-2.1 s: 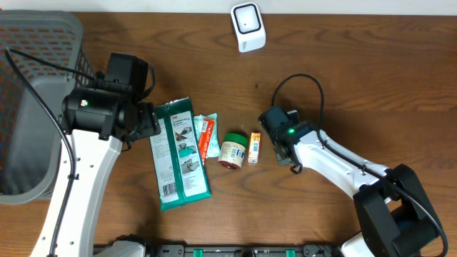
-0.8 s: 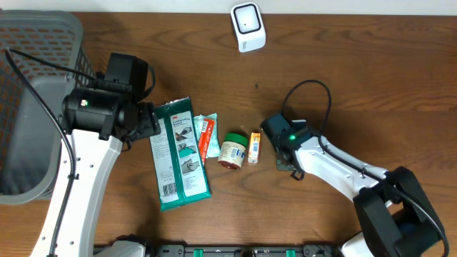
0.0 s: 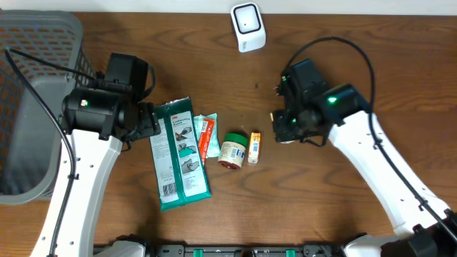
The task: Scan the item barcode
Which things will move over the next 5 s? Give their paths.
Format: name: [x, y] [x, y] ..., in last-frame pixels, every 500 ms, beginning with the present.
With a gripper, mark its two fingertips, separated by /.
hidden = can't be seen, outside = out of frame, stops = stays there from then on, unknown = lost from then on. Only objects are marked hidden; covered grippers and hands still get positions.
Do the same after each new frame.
orange tissue pack: [283, 128] [279, 127] [287, 127] [305, 81] [272, 5] hidden [242, 3] [249, 9] [264, 20] [337, 35] [371, 76]
right gripper: [281, 133]/[287, 123] [278, 132]/[283, 123] [287, 132]/[289, 126] [304, 88]/[306, 82] [272, 9]/[274, 3] outside [246, 4]/[248, 1] [251, 12]/[253, 8] [266, 22]/[269, 17] [338, 38]/[343, 30] [368, 77]/[376, 69]

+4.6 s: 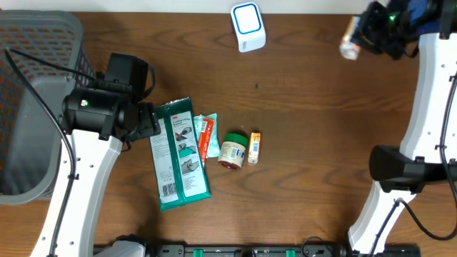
orange tissue pack: [351, 38] [376, 85] [401, 133] [401, 140] [401, 148] stops
right gripper: [353, 41]/[358, 32] [372, 86]/[381, 79] [391, 130]/[403, 125] [373, 121]/[382, 114] [354, 111]/[360, 103] [287, 109]/[295, 106] [253, 124]/[264, 122] [246, 122]/[263, 121] [246, 128]/[265, 128] [248, 133]/[266, 133] [251, 136]/[267, 136]

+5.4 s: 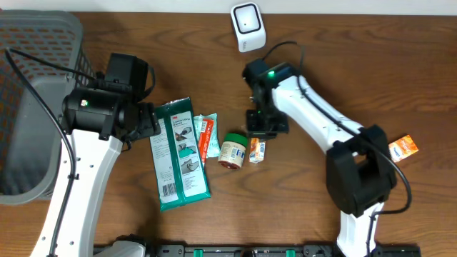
orange tissue pack: [257, 148] [256, 148] [254, 148] [254, 149] [256, 150] [262, 151] [268, 152] [282, 152] [291, 151] stops
right gripper: [253, 138]/[268, 138] [247, 139]/[263, 138] [241, 139]/[258, 138] [239, 141]/[257, 140] [242, 146]/[260, 145] [246, 149]/[265, 147] [250, 153]/[270, 150] [260, 155]/[279, 151] [265, 156]/[284, 151] [265, 157]/[284, 152] [268, 158]/[286, 152]

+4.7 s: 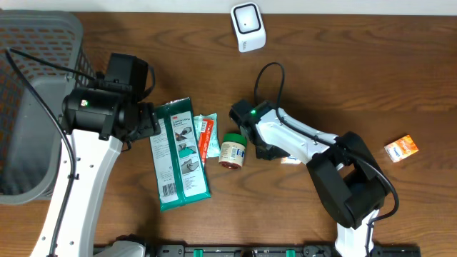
orange tissue pack: [291, 151] [291, 151] [278, 141] [271, 129] [261, 112] [253, 84] [251, 16] [233, 6] [244, 17] [250, 20] [264, 42]
right gripper: [266, 158]/[284, 153] [270, 158]/[287, 152] [266, 145]/[280, 138] [267, 134]/[275, 124] [261, 116]/[265, 108] [255, 86]/[257, 81] [255, 19]/[257, 15] [239, 4]/[242, 1] [248, 18]/[251, 14] [253, 21]/[256, 17] [270, 42]/[274, 35]

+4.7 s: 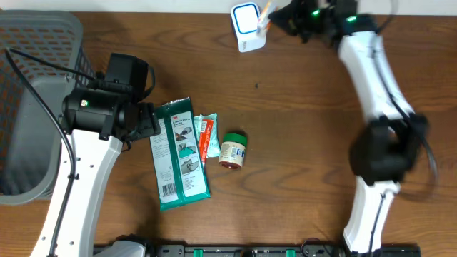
orange tissue pack: [265, 17] [263, 64] [262, 111] [261, 117] [288, 120] [366, 131] [388, 153] [390, 161] [387, 163] [387, 163] hidden
right gripper: [268, 19]/[271, 14] [271, 63]/[275, 53] [274, 107]/[279, 92] [250, 119]/[269, 113] [278, 123]/[296, 118] [357, 128]/[374, 132] [377, 145]/[394, 153] [369, 139]/[397, 157] [378, 139]/[403, 153] [364, 158]/[389, 170] [334, 143]/[349, 143]

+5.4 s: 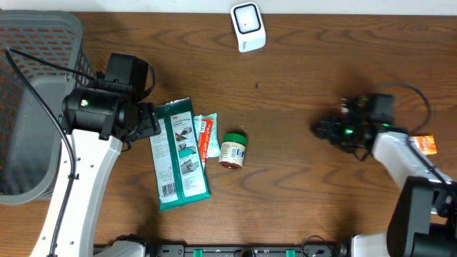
right gripper: [313, 131]/[320, 124] [285, 132]/[296, 129] [257, 133]/[271, 135] [229, 134]/[247, 140] [230, 143]/[251, 152] [226, 146]/[250, 156] [226, 146]/[249, 155] [229, 144]/[250, 151] [230, 143]/[249, 149] [228, 146]/[248, 153] [228, 148]/[247, 157]

